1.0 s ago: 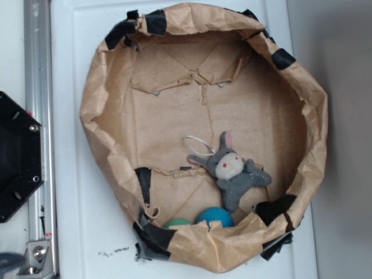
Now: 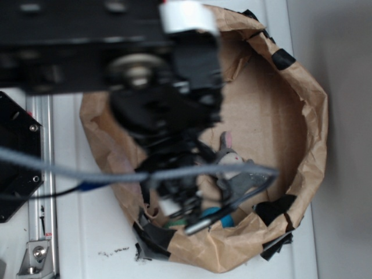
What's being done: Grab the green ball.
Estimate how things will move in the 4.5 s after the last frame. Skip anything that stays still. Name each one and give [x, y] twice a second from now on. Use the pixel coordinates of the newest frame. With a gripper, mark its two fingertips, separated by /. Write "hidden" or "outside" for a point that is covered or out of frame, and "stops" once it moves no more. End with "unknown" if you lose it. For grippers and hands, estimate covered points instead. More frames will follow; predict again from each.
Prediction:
green ball: [178, 235] [178, 235] [178, 226] [175, 218] [171, 211] [168, 199] [167, 186] hidden hidden hidden
black robot gripper: [148, 167]/[170, 206] [169, 172]/[194, 210] [164, 208]/[189, 232] [159, 198]/[184, 218] [154, 189]/[180, 204] [157, 162]/[181, 185] [165, 123]/[187, 161] [165, 147]/[175, 190] [164, 171]/[163, 220] [160, 177]/[158, 214]

